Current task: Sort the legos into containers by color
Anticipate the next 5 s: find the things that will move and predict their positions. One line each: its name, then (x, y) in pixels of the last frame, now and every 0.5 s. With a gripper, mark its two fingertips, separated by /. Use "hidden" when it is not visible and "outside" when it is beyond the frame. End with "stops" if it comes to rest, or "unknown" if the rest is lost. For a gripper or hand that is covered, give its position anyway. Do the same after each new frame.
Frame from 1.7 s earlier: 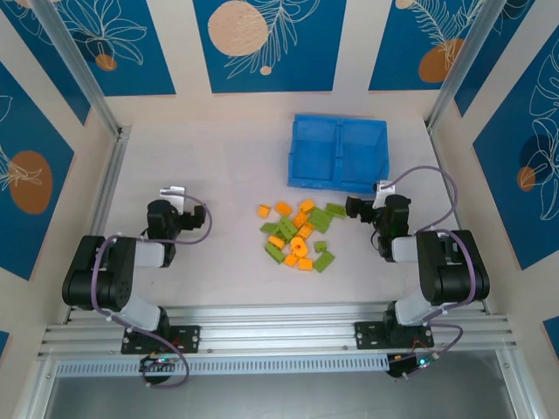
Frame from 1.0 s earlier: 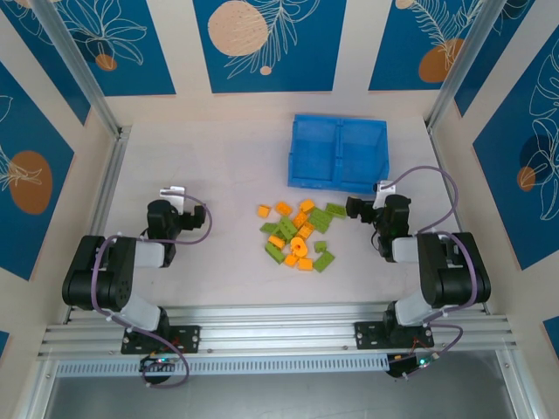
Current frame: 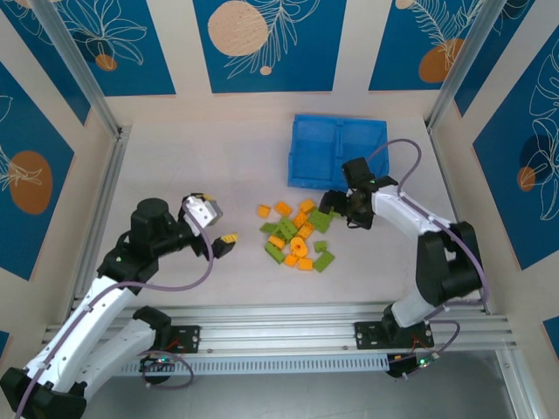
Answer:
long green lego brick: (335, 210) (336, 210) hidden (364, 153) (363, 154) (360, 157) (359, 158) (359, 158) (359, 158) hidden (359, 158)
small green lego brick: (321, 247) (321, 247) (321, 247) (321, 247) (321, 247) (321, 247) (321, 247) (321, 247) hidden (358, 168) (355, 167)
robot's left gripper: (216, 203)/(236, 233) (220, 217)/(236, 249) (220, 220)/(236, 252) (220, 218)/(236, 251) (217, 218)/(234, 251) (219, 219)/(235, 251) (219, 220)/(235, 251) (220, 220)/(235, 252) (220, 220)/(235, 252) (216, 218)/(234, 248) (211, 215)/(232, 238)
robot's right gripper: (326, 210)/(355, 220) (327, 204)/(346, 211) (336, 197)/(352, 203) (366, 144)/(381, 151) (359, 140)/(381, 150) (323, 185)/(347, 191) (312, 236)/(335, 239) (312, 244)/(326, 245) (329, 215)/(340, 217) (358, 160)/(368, 163) (358, 151)/(372, 157)

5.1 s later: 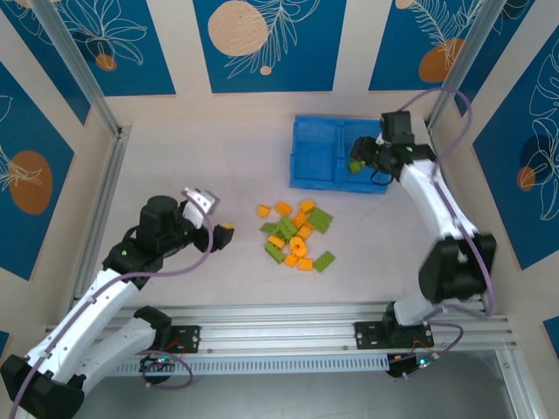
orange lego with round ring: (299, 247) (299, 247) (299, 247) (299, 247) (298, 248) (301, 228) (308, 196) (314, 169) stops
robot's left gripper: (211, 209)/(232, 226) (267, 227)/(289, 229) (290, 249)/(310, 243) (288, 247)/(306, 240) (288, 246)/(301, 243) (296, 221)/(309, 221) (305, 137)/(317, 137) (307, 138)/(328, 141) (263, 149)/(285, 159) (248, 200)/(265, 207) (258, 209)/(271, 214)
robot's right gripper: (357, 151)/(374, 158) (373, 200)/(397, 219) (373, 200)/(396, 220) (372, 204)/(395, 224) (364, 206)/(387, 225) (357, 216)/(381, 234) (363, 215)/(386, 234) (365, 217)/(388, 236) (357, 213)/(379, 231) (322, 224)/(348, 235) (324, 224)/(350, 236)

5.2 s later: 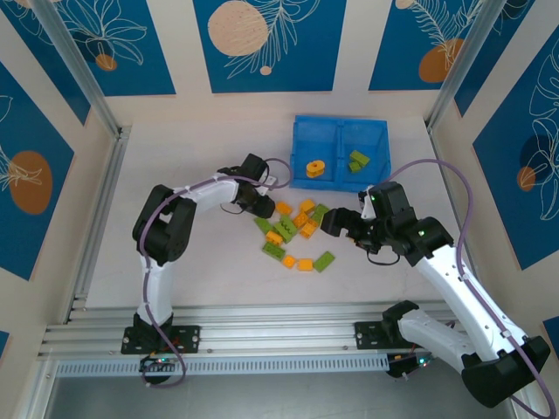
small orange lego brick: hidden (293, 164) hidden hidden (327, 175) stops
long green lego brick: (273, 251) (273, 251) (273, 251) (273, 251) (273, 251) (273, 251) (273, 252) (275, 248) (278, 242) hidden (375, 175)
robot's left gripper: (260, 210)/(269, 213) (274, 185)/(281, 189) (315, 151)/(322, 155) (315, 141)/(330, 148) (287, 126)/(303, 137) (231, 202)/(250, 236) (221, 226)/(232, 265) (221, 230)/(231, 270) (229, 226)/(239, 265) (235, 212)/(255, 243) (229, 213)/(253, 236)
robot's right gripper: (324, 225)/(350, 236) (324, 224)/(350, 235) (327, 221)/(353, 234) (332, 224)/(358, 237) (327, 223)/(355, 234) (285, 234)/(307, 233) (267, 254)/(285, 244) (271, 254)/(281, 248) (288, 211)/(298, 207) (356, 147)/(366, 149) (355, 144)/(370, 147)

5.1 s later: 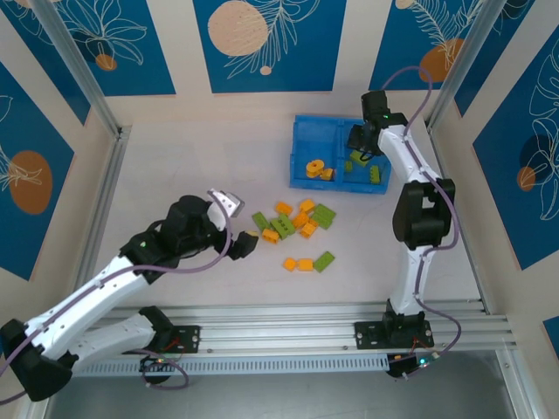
orange lego brick: (271, 236) hidden hidden hidden hidden hidden (323, 169) stops
long green lego brick: (324, 261) (324, 261) (324, 261) (324, 261) (324, 261) (324, 261) (324, 261) (325, 262) (328, 263) (330, 264) (341, 234)
robot's left gripper: (230, 213)/(256, 234) (245, 227)/(272, 237) (260, 234)/(280, 243) (267, 233)/(279, 239) (282, 192)/(295, 198) (317, 157)/(328, 163) (318, 141)/(336, 147) (293, 142)/(311, 157) (269, 224)/(275, 263) (271, 237)/(271, 277) (274, 236)/(274, 277)
robot's right gripper: (354, 144)/(369, 147) (333, 183)/(355, 190) (319, 212)/(342, 221) (319, 211)/(342, 221) (333, 207)/(357, 217) (343, 212)/(367, 223) (344, 217)/(369, 229) (340, 222)/(364, 234) (318, 249)/(343, 263) (322, 261)/(336, 268) (336, 240)/(344, 244)

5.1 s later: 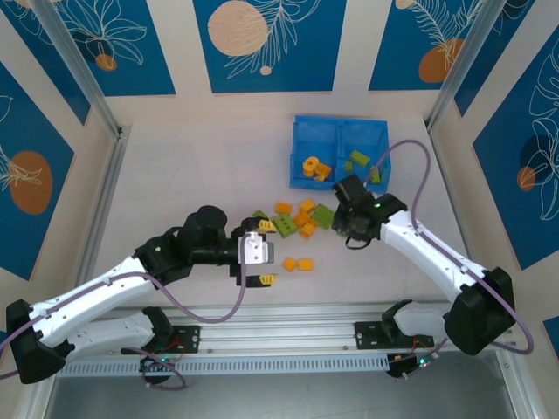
long green lego brick: (343, 227) (368, 154) (362, 174) stops
orange lego brick: (284, 209) (284, 209) (284, 209) (284, 209) (284, 209) hidden (280, 207) hidden hidden (322, 153) (327, 148)
robot's left gripper: (275, 233)/(276, 274) (258, 209)/(278, 241) (236, 212)/(267, 228) (229, 219)/(258, 214) (264, 200)/(291, 202) (273, 203)/(292, 208) (277, 205)/(289, 208) (297, 136)/(311, 140) (312, 145)/(324, 150) (309, 126)/(334, 134) (262, 157)/(287, 187)
robot's right gripper: (342, 224)/(350, 228) (369, 151)/(379, 153) (360, 158)/(376, 161) (350, 160)/(372, 166) (320, 223)/(342, 228) (319, 229)/(341, 233) (319, 229)/(342, 235) (324, 225)/(348, 232) (329, 226)/(355, 235) (330, 227)/(357, 236) (307, 235)/(334, 239)

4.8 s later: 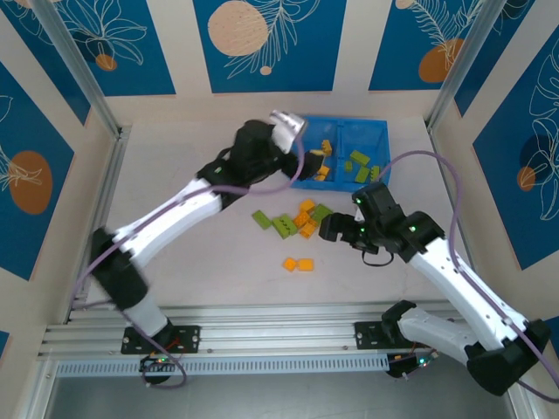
long green lego brick: (262, 219) (262, 219) (262, 219) (261, 215) (292, 161) (322, 158) (351, 170) hidden hidden (355, 172) (355, 172)
robot's left gripper: (292, 135)/(319, 153) (222, 205)/(242, 241) (199, 225)/(218, 260) (208, 232)/(223, 269) (218, 225)/(234, 261) (222, 225)/(240, 259) (219, 223)/(246, 242) (242, 231)/(271, 225) (295, 204)/(319, 210) (304, 197)/(322, 208) (299, 201)/(308, 206)
robot's right gripper: (325, 231)/(352, 238) (276, 231)/(299, 228) (256, 226)/(273, 213) (259, 222)/(266, 217) (275, 175)/(284, 172) (357, 147)/(366, 148) (356, 143)/(370, 146) (331, 186)/(350, 190) (341, 222)/(362, 228) (345, 226)/(367, 232) (345, 226)/(367, 233)

